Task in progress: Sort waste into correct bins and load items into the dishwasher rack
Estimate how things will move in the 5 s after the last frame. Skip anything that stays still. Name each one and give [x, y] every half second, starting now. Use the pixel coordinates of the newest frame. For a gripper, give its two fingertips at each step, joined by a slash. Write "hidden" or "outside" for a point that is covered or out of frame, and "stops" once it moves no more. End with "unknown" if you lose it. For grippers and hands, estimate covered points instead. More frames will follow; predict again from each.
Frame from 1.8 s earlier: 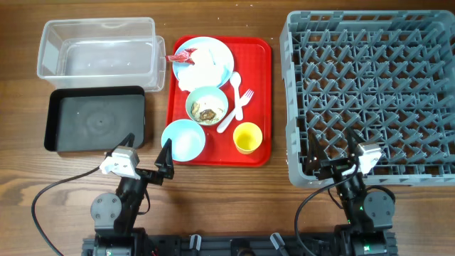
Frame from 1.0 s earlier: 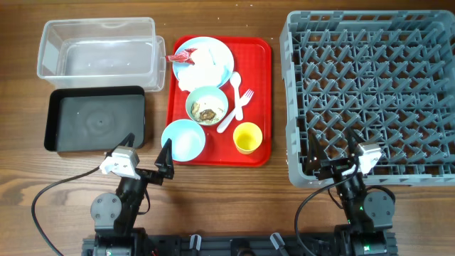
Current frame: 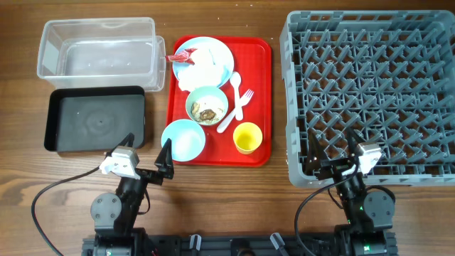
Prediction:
crumpled white napkin: [201, 70] [201, 70] [201, 70] [186, 64] [150, 49] [110, 36] [97, 48] [101, 58] stops
red wrapper: [187, 55] hidden hidden hidden hidden [195, 54] hidden hidden hidden [150, 46] [144, 59]
robot's left gripper: [133, 134]/[168, 140] [125, 116]/[164, 126] [181, 38]/[218, 42] [196, 56]/[224, 62] [206, 65]/[206, 65] [101, 12]/[101, 12] [137, 32]/[169, 26] [194, 47]/[221, 57] [202, 60]/[202, 60] [116, 30]/[131, 27] [123, 49]/[156, 41]
robot's right gripper: [312, 134]/[346, 128] [313, 132]/[354, 115] [305, 99]/[342, 90] [301, 109]/[335, 103] [301, 109]/[335, 103] [301, 108]/[335, 103] [300, 109]/[335, 103] [300, 109]/[335, 103] [299, 109]/[333, 104] [298, 109]/[332, 104] [299, 112]/[333, 108]

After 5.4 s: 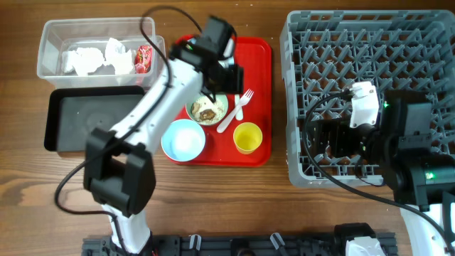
green bowl: [207, 106] [178, 109] [149, 112] [119, 114] [90, 97] [90, 102] [159, 97] [201, 112] stops
rice and food scraps: [207, 110] [176, 113] [145, 117] [114, 121] [103, 126] [94, 124] stops
yellow cup: [247, 137] [247, 137] [247, 137] [247, 137] [247, 137] [247, 137] [247, 137] [247, 137] [250, 137] [253, 137] [262, 108]
robot's left gripper: [220, 85]/[242, 85] [226, 108]/[234, 108] [225, 102]/[225, 102] [136, 102]/[136, 102] [84, 86]/[84, 86] [79, 89]/[79, 89] [170, 89]/[170, 89] [215, 114]/[223, 116] [228, 116]/[251, 122] [242, 134]/[242, 134] [249, 110]/[249, 110]
robot's right gripper: [306, 125]/[343, 119] [307, 125]/[343, 119] [307, 124]/[343, 118] [307, 123]/[343, 117] [307, 121]/[343, 114] [307, 120]/[344, 113] [305, 119]/[342, 112] [305, 119]/[341, 113] [304, 118]/[340, 112] [304, 118]/[340, 112] [270, 113]/[283, 96]

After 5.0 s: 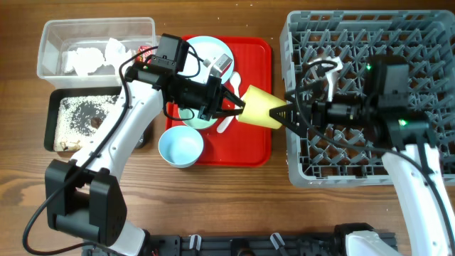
green bowl: [198, 110] [198, 110] [198, 110] [198, 110] [198, 110] [198, 110] [200, 109] [273, 68] [336, 54] [337, 40] [335, 24]
yellow cup: [262, 108] [260, 100] [287, 119] [324, 144] [325, 153] [316, 157] [312, 159] stops
robot's left gripper: [249, 110]/[249, 110] [250, 104]/[250, 104] [225, 84]/[233, 81] [222, 96]/[240, 97] [218, 95]/[239, 95] [160, 88]/[185, 81] [135, 93]/[160, 82] [132, 94]/[163, 81] stops
robot's right gripper: [270, 113]/[283, 96] [257, 114]/[261, 97] [307, 106]/[321, 104] [329, 146]/[352, 151] [310, 152]/[343, 157] [229, 88]/[254, 86] [219, 106]/[226, 107] [252, 82]/[253, 82] [351, 53]/[352, 53] [344, 51]/[344, 51] [343, 10]/[343, 10]

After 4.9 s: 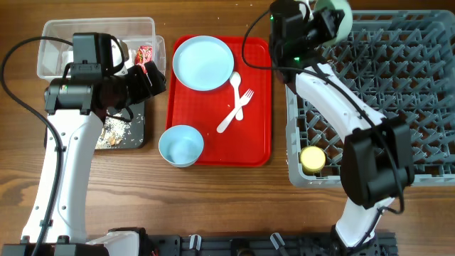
green bowl: [334, 20] [328, 34] [311, 47] [309, 62] stops
light blue bowl: [181, 146] [181, 146] [181, 146] [181, 146] [181, 146] [181, 146] [183, 145] [266, 101] [304, 91] [325, 96] [330, 103]
robot's right gripper: [342, 13]/[342, 13] [329, 18]/[329, 18] [289, 23]/[303, 3] [263, 27]/[280, 8] [204, 93]/[236, 82] [199, 138]/[217, 141] [202, 143]/[207, 144] [253, 117]/[253, 117] [382, 96]/[382, 96] [352, 87]/[352, 87] [330, 87]/[330, 87]

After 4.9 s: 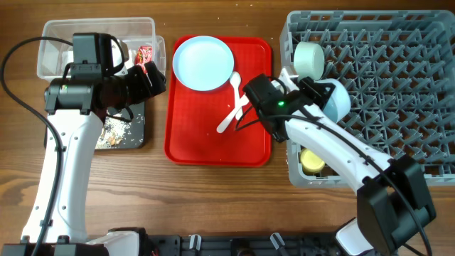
light blue bowl: [332, 100] [316, 122] [315, 120] hidden hidden hidden hidden [315, 120] stops
light blue plate: [203, 63] [203, 63] [203, 63] [203, 63] [203, 63] [203, 63] [202, 66] [198, 80] [205, 65] [307, 43] [362, 48]
robot's right gripper: [333, 87]/[333, 86] [296, 104]/[308, 77] [231, 90]/[265, 71] [212, 81]/[233, 86] [218, 78]/[230, 84] [231, 93]/[233, 94] [216, 74]/[228, 78] [224, 87]/[227, 88] [233, 81]/[234, 81] [362, 36]/[362, 36] [393, 42]/[393, 42]

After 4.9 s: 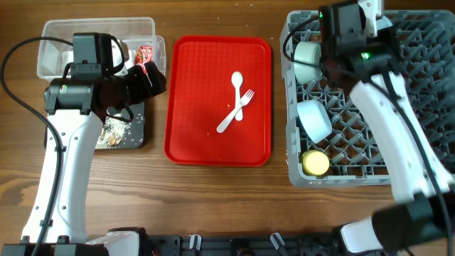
light blue plate: [364, 44] [353, 65] [353, 65] [353, 65] [353, 65] [353, 65] [353, 65] [353, 65] hidden hidden [353, 65]
white plastic fork: [235, 111] [235, 111] [235, 111] [235, 111] [237, 109] [240, 107] hidden hidden [338, 146] hidden hidden
robot's right gripper: [397, 41]/[398, 41] [347, 54]/[385, 40] [270, 40]/[302, 33] [231, 104]/[248, 109] [240, 105]/[247, 107] [244, 106]/[246, 106] [292, 88]/[293, 88] [355, 119]/[357, 119] [308, 90]/[328, 88] [234, 78]/[251, 80] [240, 82]/[252, 84]

